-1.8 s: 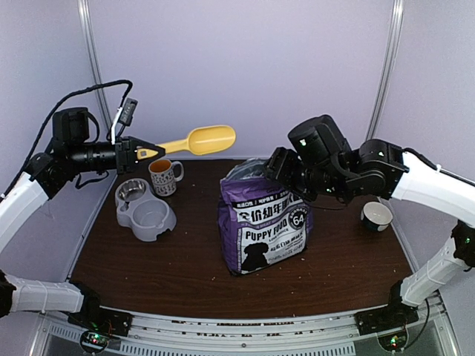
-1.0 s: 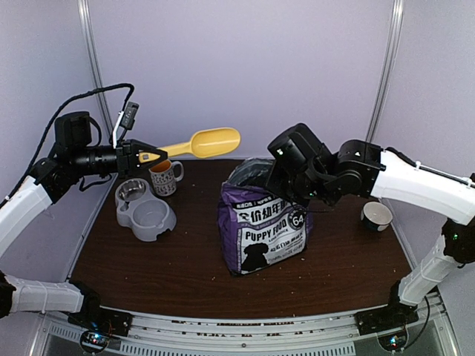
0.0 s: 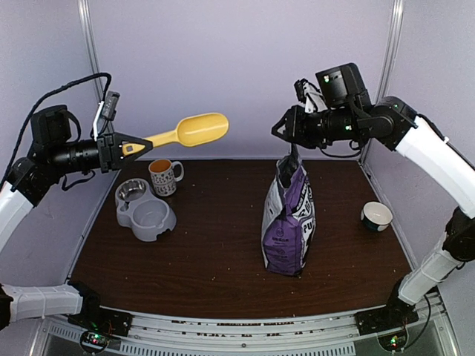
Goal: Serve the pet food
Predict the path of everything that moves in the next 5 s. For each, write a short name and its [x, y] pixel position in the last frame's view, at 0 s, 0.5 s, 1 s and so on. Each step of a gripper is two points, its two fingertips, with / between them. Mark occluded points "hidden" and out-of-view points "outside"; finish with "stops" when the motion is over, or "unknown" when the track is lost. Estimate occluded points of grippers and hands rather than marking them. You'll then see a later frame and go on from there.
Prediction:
yellow plastic scoop: [186, 134] [185, 141] [183, 147] [184, 151] [181, 153] [176, 157] [170, 157] [166, 157] [163, 154] stops
purple puppy food bag: [288, 217] [288, 217] [288, 217] [299, 213] [315, 207] [313, 208] [314, 208] [310, 207] stops
left gripper: [153, 145]/[151, 142] [153, 151]/[150, 148] [152, 157]/[150, 154] [152, 161]/[150, 158] [149, 163]/[147, 160] [146, 168]/[144, 165] [140, 169]/[138, 166] [137, 169]/[134, 166] [133, 168]/[131, 165] stops
right gripper: [272, 131]/[274, 133] [279, 153]/[282, 155] [286, 175]/[290, 177] [302, 172]/[307, 173] [320, 157]/[325, 159] [316, 155]/[321, 158] [329, 166]/[333, 169] [328, 167]/[333, 168] [331, 133]/[332, 136] stops

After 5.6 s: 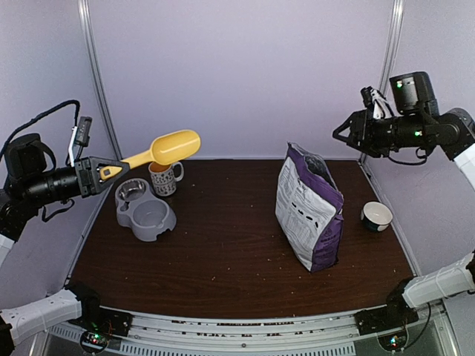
yellow plastic scoop: [160, 153] [160, 154] [160, 155] [160, 155] [158, 158] [154, 158] [154, 159] [162, 169] [191, 208] [206, 209] [224, 220]
purple puppy food bag: [310, 208] [310, 208] [312, 207] [320, 201] [324, 198] [324, 198] [321, 200] [294, 221] [282, 231] [281, 229] [273, 235]
left gripper: [130, 167]/[128, 164] [131, 168]/[129, 165] [132, 168]/[130, 165] [132, 168]/[130, 165] [131, 171]/[129, 168] [127, 172]/[125, 169] [126, 173]/[124, 170] [133, 181]/[130, 178] [163, 215]/[160, 211] [182, 212]/[180, 208] [205, 220]/[203, 216]
right gripper: [332, 133]/[334, 136] [318, 161]/[322, 164] [316, 173]/[321, 175] [324, 166]/[329, 168] [328, 162]/[333, 163] [331, 157]/[337, 159] [324, 167]/[329, 171] [267, 217]/[271, 220] [245, 231]/[249, 234] [248, 232]/[252, 235] [239, 243]/[244, 246]

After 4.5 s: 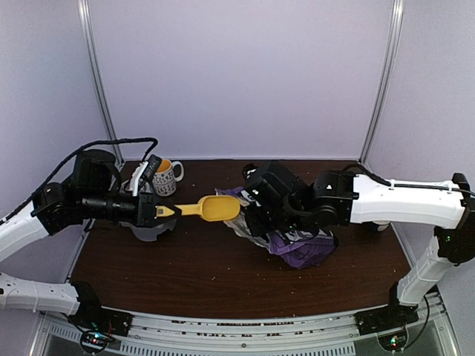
yellow plastic scoop: [206, 209] [224, 220] hidden hidden hidden [255, 227] [241, 218] [234, 215] [226, 202] [221, 185] [202, 174]
purple puppy food bag: [281, 229] [273, 235] [271, 237] [270, 237] [277, 235] [286, 232] [290, 228] [295, 223] [298, 220] stops
left gripper: [182, 212]/[180, 208] [205, 220]/[203, 216] [225, 226]/[224, 222] [246, 231]/[245, 228] [256, 236]/[255, 232] [241, 233]/[239, 229] [220, 225]/[217, 221] [206, 224]/[202, 219] [194, 212]/[190, 207] [188, 197]/[183, 191] [173, 187]/[168, 182]
right gripper: [248, 232]/[252, 235] [239, 243]/[244, 246] [233, 246]/[237, 249] [236, 247]/[241, 249] [251, 235]/[255, 238] [264, 217]/[266, 220] [273, 206]/[275, 209] [281, 197]/[284, 200] [288, 192]/[290, 195] [292, 190]/[294, 193] [293, 190]/[295, 193]

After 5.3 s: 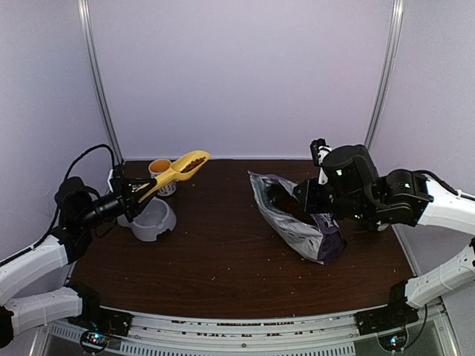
yellow plastic scoop: [180, 171] [146, 187] [124, 197] [115, 198] [112, 196] [109, 195] [107, 192] [107, 187] [107, 182] [111, 180] [112, 177]
left gripper: [157, 185]/[154, 179] [132, 200]/[127, 196] [114, 208]/[109, 204] [105, 206]/[101, 203] [102, 202]/[99, 198] [100, 200]/[98, 195] [98, 195]/[97, 190] [98, 189]/[97, 185] [98, 184]/[99, 180] [101, 182]/[103, 178] [104, 180]/[105, 176]

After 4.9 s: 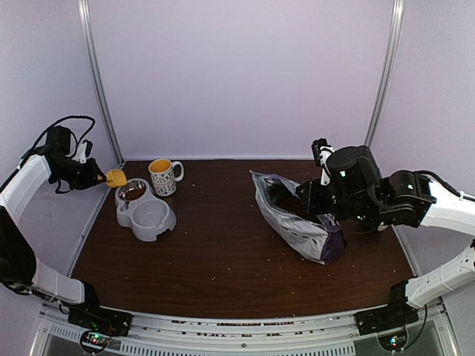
yellow plastic scoop: [113, 178] [111, 176] [151, 156] [222, 196] [236, 202] hidden hidden hidden [300, 235] [298, 237] [273, 226]
purple puppy food bag: [301, 218] [300, 218] [296, 221] [295, 224] [291, 226] [290, 228] [292, 230] [295, 231] [303, 234] [306, 233] [306, 230]
left gripper: [104, 181]/[105, 177] [103, 179]/[105, 174] [130, 163]/[128, 159] [197, 196]/[196, 191] [217, 203]/[217, 199] [255, 217]/[255, 213] [274, 226]/[275, 221] [278, 230]/[279, 225] [285, 235]/[285, 230] [284, 239]/[283, 235] [251, 230]/[249, 226]
right gripper: [296, 189]/[298, 192] [295, 189]/[298, 192] [284, 196]/[286, 199] [265, 210]/[268, 213] [261, 215]/[263, 218] [264, 212]/[266, 214] [268, 211]/[270, 214] [271, 212]/[273, 215] [278, 212]/[281, 215] [284, 207]/[286, 210] [288, 202]/[290, 205]

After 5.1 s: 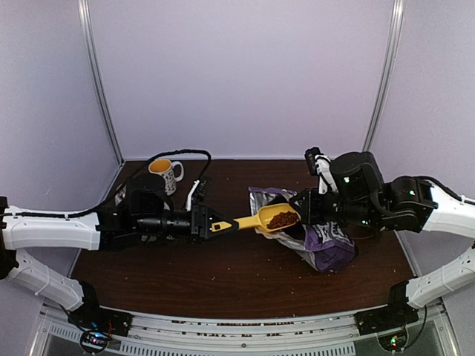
yellow plastic scoop: [264, 221] [253, 212] [249, 206] [238, 192] [192, 167] [170, 183] [149, 200] [130, 213] [125, 214] [124, 215] [129, 214]
left gripper: [239, 226]/[237, 222] [224, 220]/[221, 216] [216, 215]/[212, 210] [204, 203]/[199, 198] [165, 181]/[161, 176] [149, 196]/[144, 192] [133, 211]/[128, 207] [119, 224]/[114, 220] [114, 223]/[109, 218] [112, 222]/[108, 218] [117, 220]/[114, 216]
right gripper: [289, 200]/[291, 203] [291, 199]/[293, 202] [294, 196]/[296, 199] [295, 196]/[297, 199] [296, 195]/[298, 198] [297, 195]/[299, 198] [298, 194]/[300, 197] [298, 194]/[301, 197] [295, 193]/[298, 196] stops

